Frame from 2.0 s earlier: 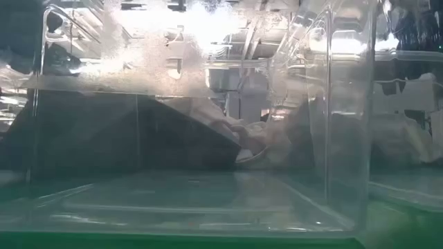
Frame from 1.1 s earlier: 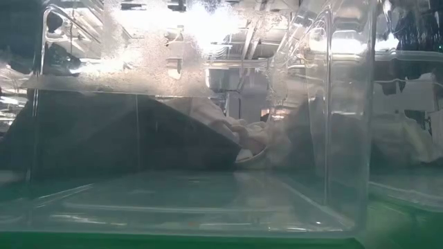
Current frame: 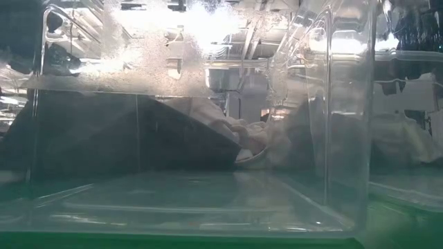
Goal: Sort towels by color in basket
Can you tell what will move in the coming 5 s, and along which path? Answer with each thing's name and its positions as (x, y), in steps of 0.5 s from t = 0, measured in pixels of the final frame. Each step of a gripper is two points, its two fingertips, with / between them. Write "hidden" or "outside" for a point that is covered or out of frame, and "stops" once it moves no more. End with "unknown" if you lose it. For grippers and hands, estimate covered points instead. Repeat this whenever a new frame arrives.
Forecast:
left gripper: (69, 73)/(80, 64) (73, 66)/(96, 47) (69, 69)/(100, 36) (71, 63)/(100, 30) (77, 50)/(100, 22) outside outside outside outside outside outside
right gripper: (386, 93)/(403, 90) (386, 93)/(403, 90) (384, 77)/(408, 76) (383, 82)/(400, 79) (381, 80)/(398, 78) stops

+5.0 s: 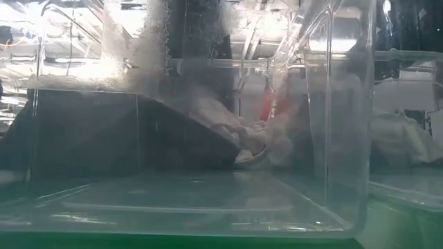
gray plaid towel: (192, 38) (180, 44) (177, 54) (214, 81) (215, 92) (211, 97) (208, 102) (205, 106) (204, 107) (204, 107) (202, 111)
right gripper: (378, 80)/(396, 77) (378, 88)/(397, 84) (378, 96)/(398, 91) (378, 98)/(399, 93) (378, 82)/(397, 77) (378, 77)/(396, 74) (378, 77)/(396, 75) (378, 77)/(396, 76) (378, 77)/(396, 75) outside outside

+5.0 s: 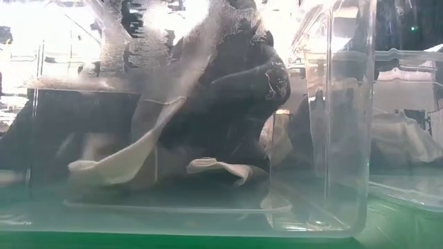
gray plaid towel: (202, 111) (194, 111) (195, 112) (196, 113) (197, 114) (206, 112) (211, 111) (211, 111) (210, 111) (202, 111) (201, 111)

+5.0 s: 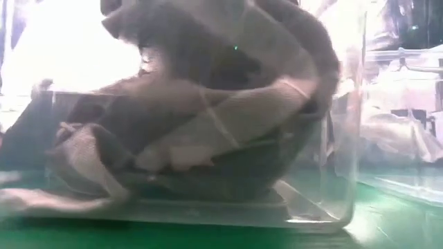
dark gray towel: (114, 133) (114, 133) (114, 133) (114, 133) (114, 133) (114, 133) (114, 133) (110, 126) (90, 90) (59, 80) (42, 93)

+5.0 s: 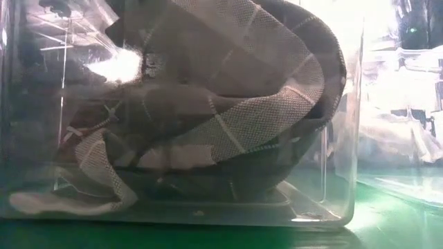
gray plaid towel: (206, 112) (204, 105) (190, 73) (142, 114) (121, 121) (90, 128) (159, 128) (195, 126) (206, 124) stops
dark gray towel: (42, 93) (30, 100) (24, 100) hidden hidden hidden (28, 100) (35, 100) stops
clear plastic bin with label residue: (180, 102) (181, 96) (188, 66) (145, 104) (128, 107) (114, 107) (155, 97) (180, 94) (189, 93) stops

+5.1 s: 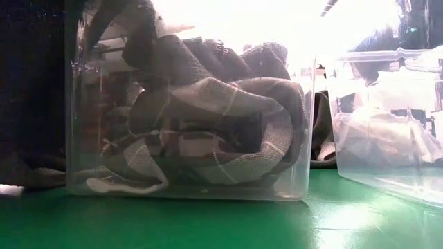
gray plaid towel: (206, 124) (206, 124) (206, 124) (206, 129) (206, 131) stops
dark gray towel: (38, 100) (38, 99) (39, 97) (70, 76) (152, 41) (205, 28) (224, 28) (225, 35) (215, 40) stops

